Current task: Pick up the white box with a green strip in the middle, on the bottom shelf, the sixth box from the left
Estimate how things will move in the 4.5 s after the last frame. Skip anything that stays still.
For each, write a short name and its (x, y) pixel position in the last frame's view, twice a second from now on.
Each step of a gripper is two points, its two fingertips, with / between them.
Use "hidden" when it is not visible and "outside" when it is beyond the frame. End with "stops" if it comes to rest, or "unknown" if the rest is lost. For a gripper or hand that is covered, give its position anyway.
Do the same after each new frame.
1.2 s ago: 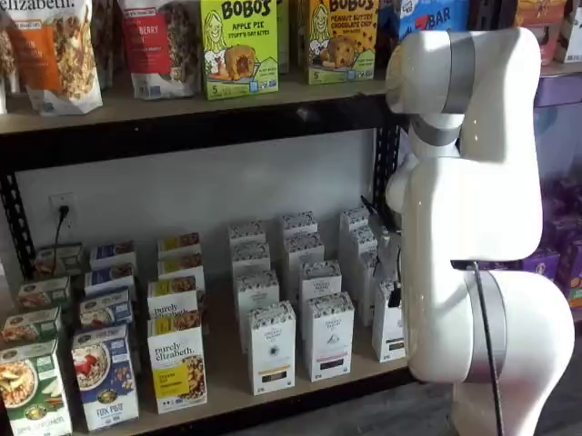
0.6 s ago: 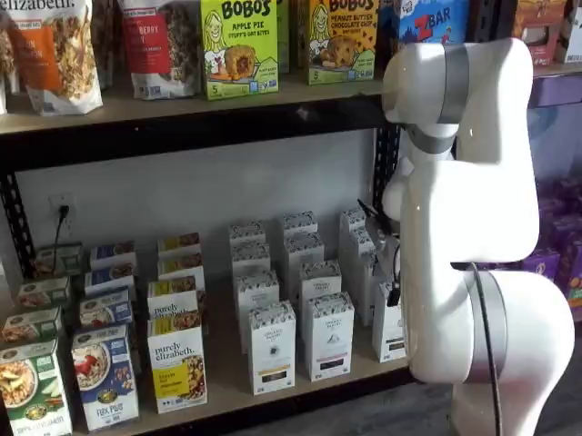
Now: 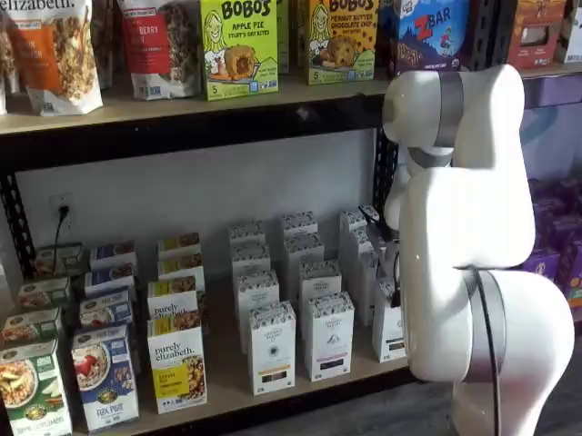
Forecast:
robot gripper: (395, 308)/(431, 301) (396, 310)/(430, 303) (396, 312)/(429, 305) (397, 313)/(427, 307) (396, 312)/(424, 306) (395, 312)/(422, 306) (394, 313)/(421, 307) stops

